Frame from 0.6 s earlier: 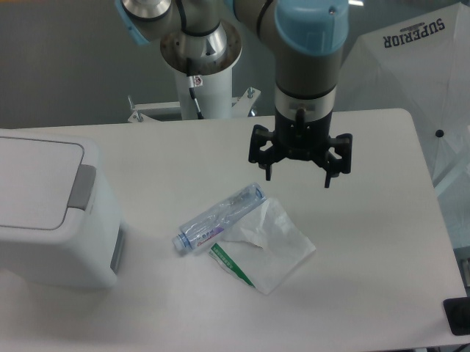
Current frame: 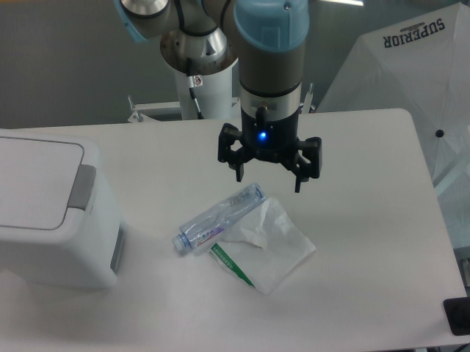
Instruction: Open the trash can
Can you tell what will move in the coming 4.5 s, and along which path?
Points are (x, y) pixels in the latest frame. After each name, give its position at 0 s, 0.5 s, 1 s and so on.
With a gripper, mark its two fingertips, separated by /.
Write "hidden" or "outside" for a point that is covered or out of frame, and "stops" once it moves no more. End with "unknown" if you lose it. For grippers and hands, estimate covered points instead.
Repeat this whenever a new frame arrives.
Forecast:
gripper: (294, 186)/(241, 177) (268, 201)/(214, 194) (225, 196)/(168, 193) (175, 197)/(118, 191) (156, 195)/(98, 189) (143, 196)/(85, 190) (142, 199)/(83, 192) (142, 199)/(85, 192) stops

